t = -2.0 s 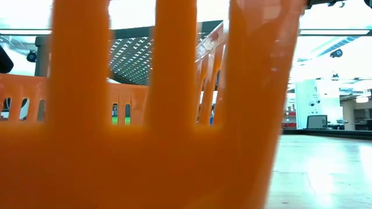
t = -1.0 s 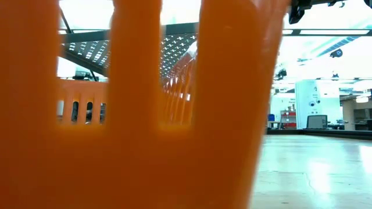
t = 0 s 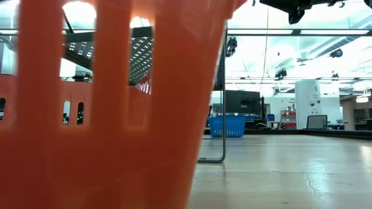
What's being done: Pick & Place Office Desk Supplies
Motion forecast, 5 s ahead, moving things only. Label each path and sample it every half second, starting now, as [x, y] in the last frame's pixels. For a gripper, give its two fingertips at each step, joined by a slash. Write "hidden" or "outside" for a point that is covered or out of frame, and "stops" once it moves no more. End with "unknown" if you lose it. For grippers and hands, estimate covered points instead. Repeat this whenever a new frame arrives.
left gripper: outside outside outside [49, 32]/[46, 24] [63, 32]/[61, 24] [86, 32]/[85, 24] [109, 32]/[109, 23] [117, 35]/[117, 26] [122, 38]/[122, 30] [128, 41]/[128, 33] [136, 42]/[134, 36]

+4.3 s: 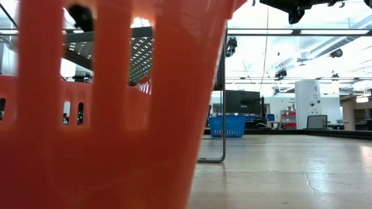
left gripper: [125, 41]/[125, 32] [133, 42]/[132, 35] [141, 43]/[138, 37] stops
right gripper: [260, 2]/[260, 0] [260, 2]/[260, 0] [260, 2]/[260, 0] [259, 1]/[259, 0] [262, 13]/[261, 11] [270, 44]/[265, 41] [256, 75]/[251, 74] [248, 98]/[239, 96] [247, 109]/[237, 107] [247, 121]/[235, 117] [245, 123]/[237, 120]

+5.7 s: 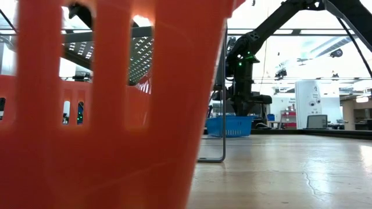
blue plastic basket: [229, 127] [229, 98] [229, 69] [226, 44] [210, 37] hidden hidden hidden hidden hidden hidden
right gripper: [242, 122]/[239, 121] [238, 92]/[236, 92] [235, 63]/[233, 62] [230, 38]/[227, 37] [215, 32]/[213, 30] [198, 38]/[196, 37] [189, 50]/[186, 49] [190, 53]/[184, 51] [198, 40]/[188, 35] [207, 22]/[200, 16] [216, 11]/[212, 5]

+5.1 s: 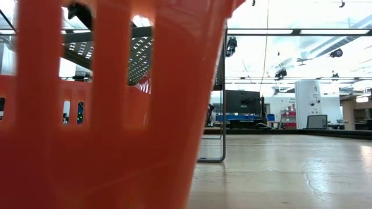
left gripper: [139, 44]/[137, 38] [139, 44]/[137, 38] [139, 44]/[137, 38] [139, 44]/[137, 38] [139, 44]/[137, 38] [139, 44]/[137, 38] [139, 44]/[137, 38] [139, 44]/[137, 38] [136, 62]/[130, 58] [132, 82]/[123, 79] [128, 97]/[118, 96]
right gripper: [218, 9]/[214, 3] [241, 26]/[239, 19] [266, 23]/[266, 15] [268, 46]/[268, 41] [270, 70]/[270, 67] [273, 84]/[273, 81] stops

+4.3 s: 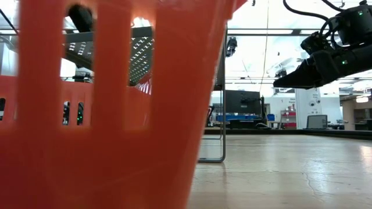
green plastic basket: hidden hidden hidden hidden hidden hidden hidden hidden [96, 37] [97, 18] [100, 10]
left gripper: [134, 75]/[125, 73] [130, 91]/[120, 89] [126, 107]/[115, 106] [123, 120]/[112, 120] [119, 123]/[115, 123] [119, 121]/[115, 121] [116, 106]/[114, 106] [109, 71]/[106, 71] [92, 36]/[90, 36] [77, 15]/[75, 15] [73, 7]/[70, 6]

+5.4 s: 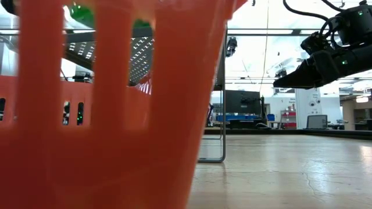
green plastic basket: [113, 9] [135, 21] [139, 36] [142, 51] [142, 57] stops
left gripper: [81, 6]/[78, 6] [105, 16]/[102, 16] [113, 32]/[110, 32] [120, 48]/[117, 48] [123, 53]/[116, 53] [122, 48]/[111, 50] [113, 20]/[106, 24] outside outside outside outside

